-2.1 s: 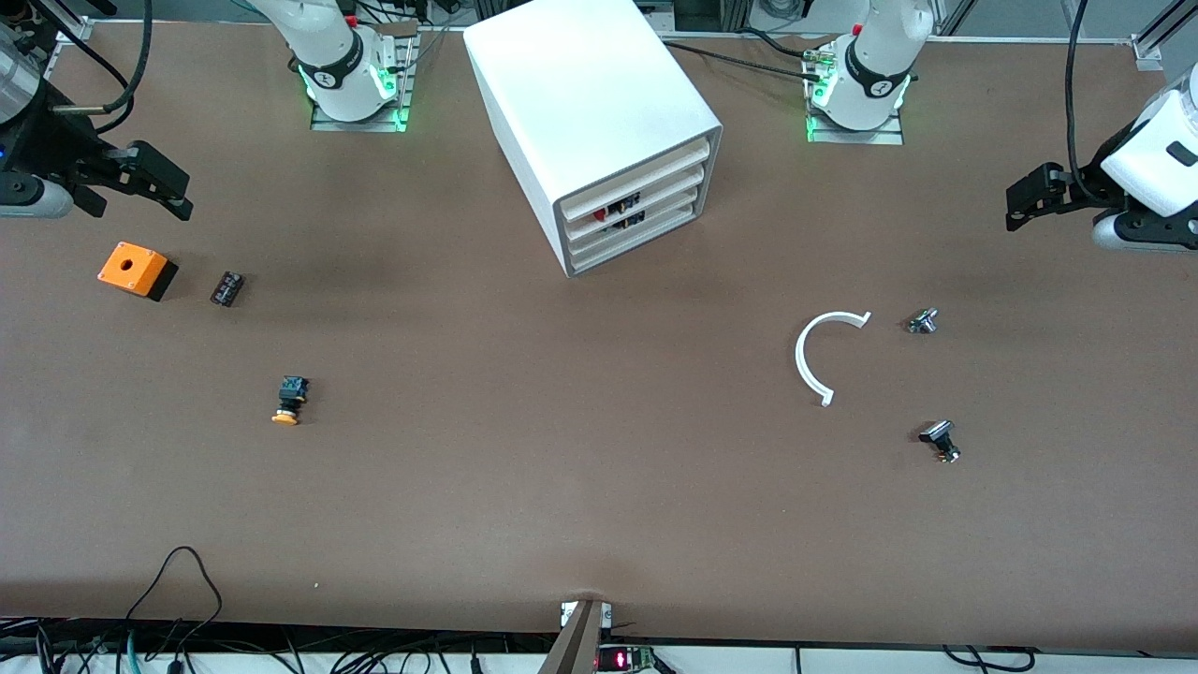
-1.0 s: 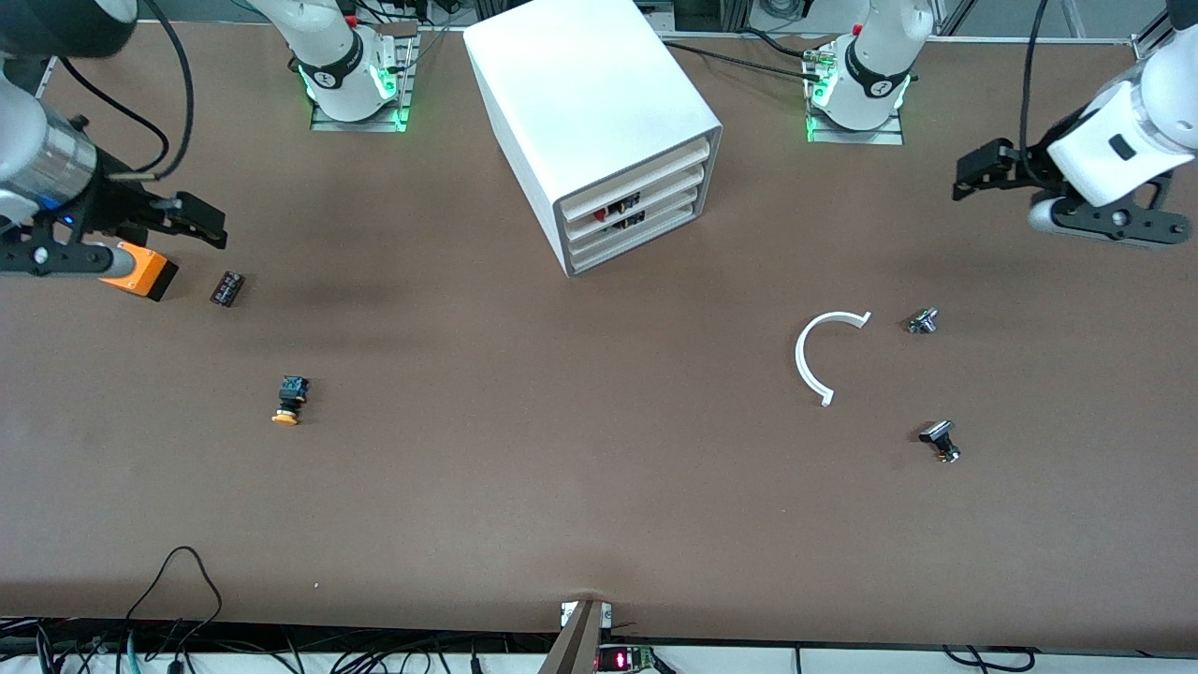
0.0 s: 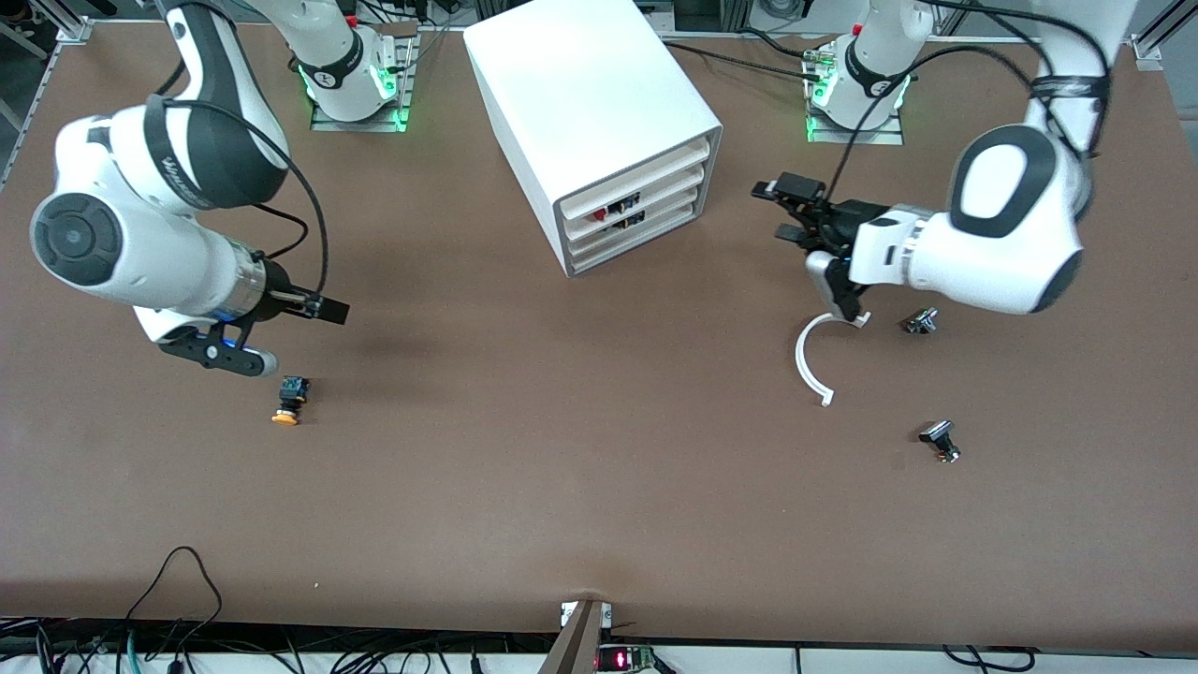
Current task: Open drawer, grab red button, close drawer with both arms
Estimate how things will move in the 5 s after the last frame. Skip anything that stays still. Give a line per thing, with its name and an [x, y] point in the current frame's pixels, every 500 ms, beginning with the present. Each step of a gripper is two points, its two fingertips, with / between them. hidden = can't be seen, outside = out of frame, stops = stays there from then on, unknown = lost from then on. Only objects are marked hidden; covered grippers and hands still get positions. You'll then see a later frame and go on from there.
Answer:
white drawer: [601, 148] [601, 148] [601, 148] [601, 148] [602, 149] [604, 153] [628, 186] [647, 214] stops
red push button: [616, 206] [616, 206] [616, 206] [616, 206] [617, 207] [619, 209] [643, 242] [661, 270] stops
robot's left gripper: [755, 190]/[776, 228] [710, 182]/[720, 217] [678, 184]/[682, 208] [677, 177]/[680, 199] [658, 177]/[659, 190] [651, 181]/[651, 183] [686, 225]/[686, 227] [699, 243]/[700, 249] [733, 250]/[743, 277] [806, 227]/[843, 258] [892, 243]/[956, 263]
robot's right gripper: [282, 298]/[340, 315] [328, 307]/[382, 327] [365, 304]/[415, 329] [402, 299]/[449, 330] [436, 305]/[480, 340] [465, 315]/[506, 355] [508, 316]/[545, 360] [567, 298]/[599, 346] [621, 278]/[652, 324] [642, 259]/[676, 299] [645, 252]/[676, 288]

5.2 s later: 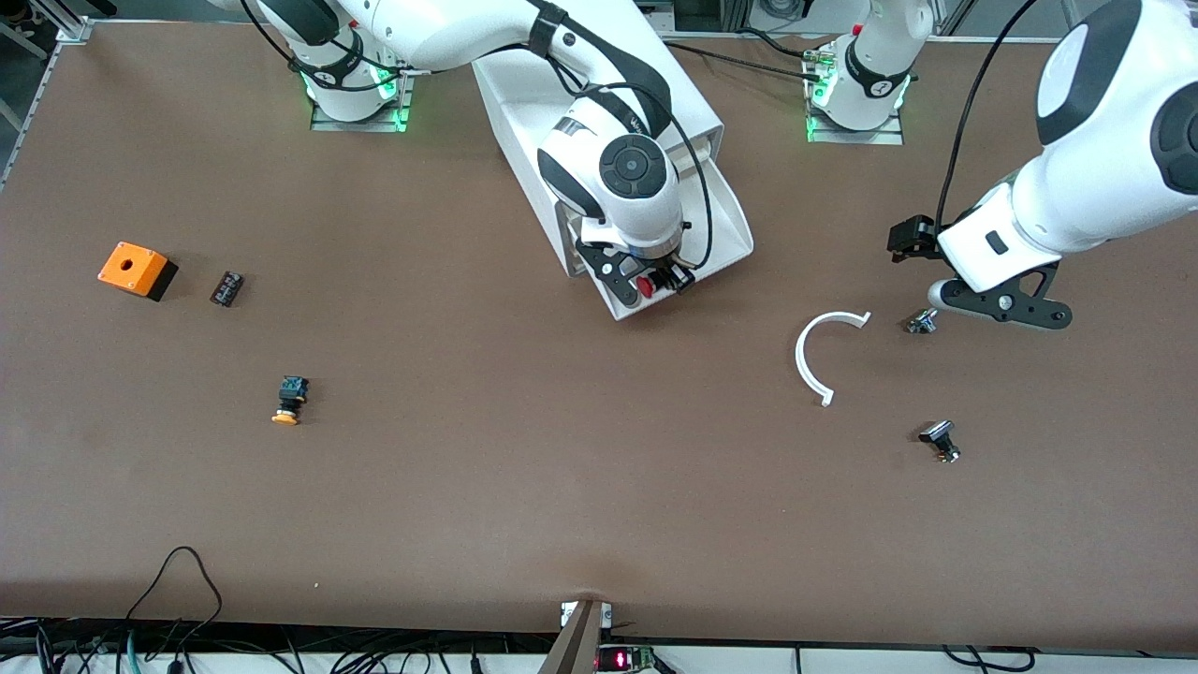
white drawer: [650, 219] [650, 219] [650, 219] [650, 219] [650, 219] [642, 209] [621, 178] [604, 152] stops
red push button: [663, 275] [646, 272] [630, 270] [490, 334] [389, 371] [354, 377] [342, 373] stops
robot's left gripper: [897, 255]/[967, 270] [916, 274]/[989, 284] [923, 278]/[996, 287] [846, 296]/[907, 301] [725, 318]/[776, 306] [687, 306]/[734, 289] [650, 265]/[697, 251] [622, 223]/[669, 213] [627, 235]/[675, 223] [723, 273]/[783, 266] [854, 290]/[925, 299]
robot's right gripper: [649, 254]/[675, 284] [657, 262]/[673, 278] [632, 259]/[651, 275] [488, 319]/[513, 327] [377, 362]/[402, 364] [339, 373]/[361, 372] [332, 368]/[352, 366] [316, 366]/[350, 362] [286, 389]/[336, 383] [217, 365]/[279, 360] [166, 301]/[234, 304]

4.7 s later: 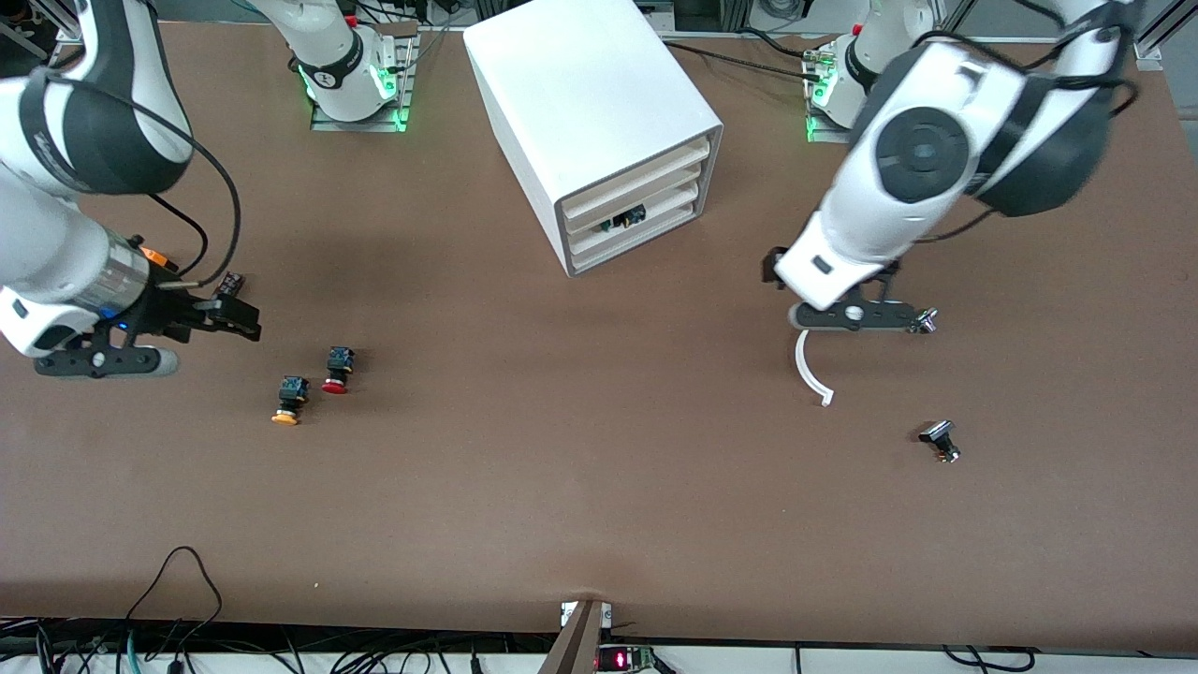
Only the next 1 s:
robot's left gripper: [781, 281]/[847, 281] [918, 294]/[993, 303] [975, 258]/[1053, 262]
robot's right gripper: [190, 337]/[255, 335] [147, 263]/[219, 266] [112, 192]/[191, 197]

